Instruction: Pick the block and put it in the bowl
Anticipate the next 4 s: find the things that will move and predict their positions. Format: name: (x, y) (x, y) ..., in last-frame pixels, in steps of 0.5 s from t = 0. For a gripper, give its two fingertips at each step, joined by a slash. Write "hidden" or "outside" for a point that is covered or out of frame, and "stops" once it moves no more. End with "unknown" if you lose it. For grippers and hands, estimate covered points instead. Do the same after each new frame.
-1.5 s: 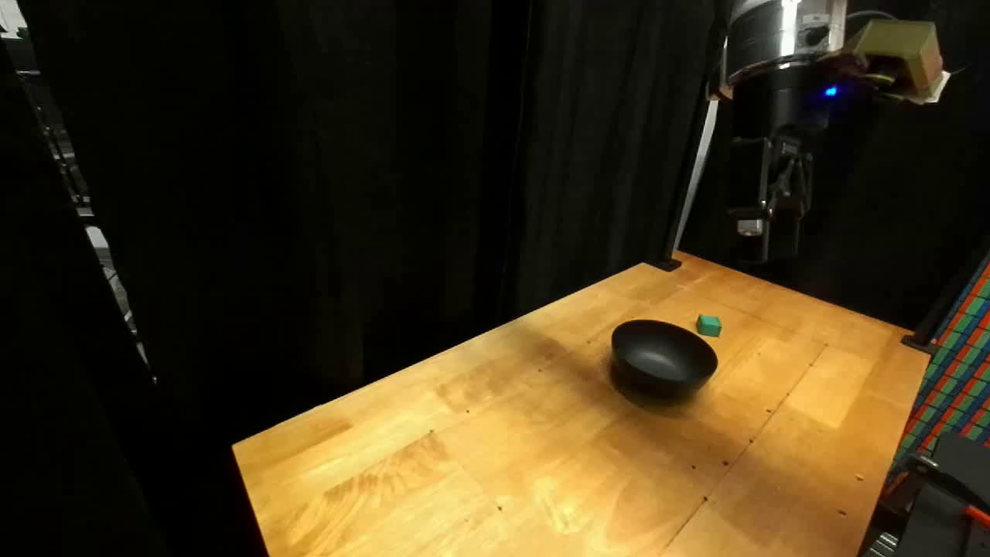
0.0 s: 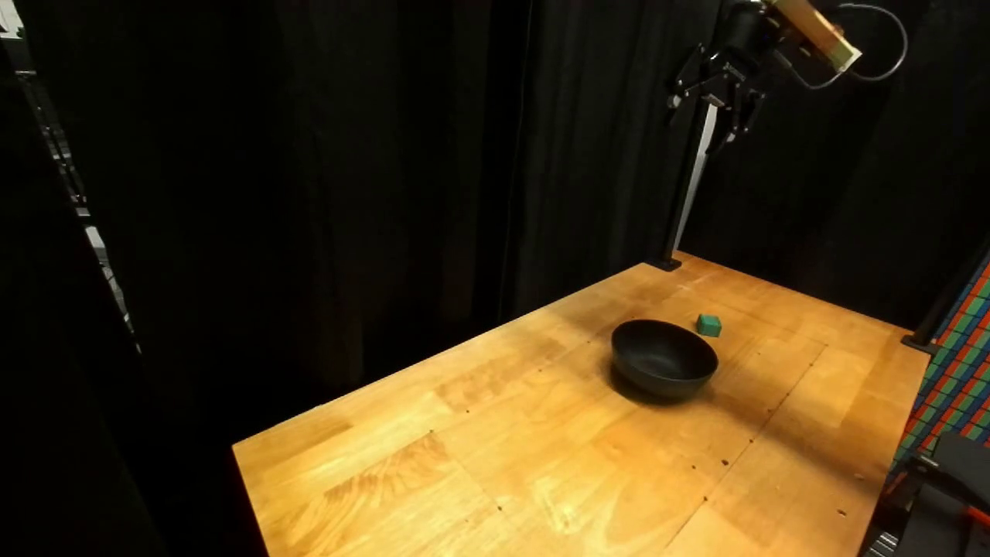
green block: (708, 325) (708, 325) (708, 325) (708, 325) (708, 325) (708, 325) (705, 325) (678, 278) (667, 368)
gripper: (711, 156)/(670, 131) (693, 218)/(650, 200) (705, 271)/(662, 257) (725, 299)/(680, 286) (732, 324)/(687, 311) (726, 331)/(693, 321) (718, 333)/(698, 327) (689, 280)/(668, 272) (711, 303)/(673, 292)

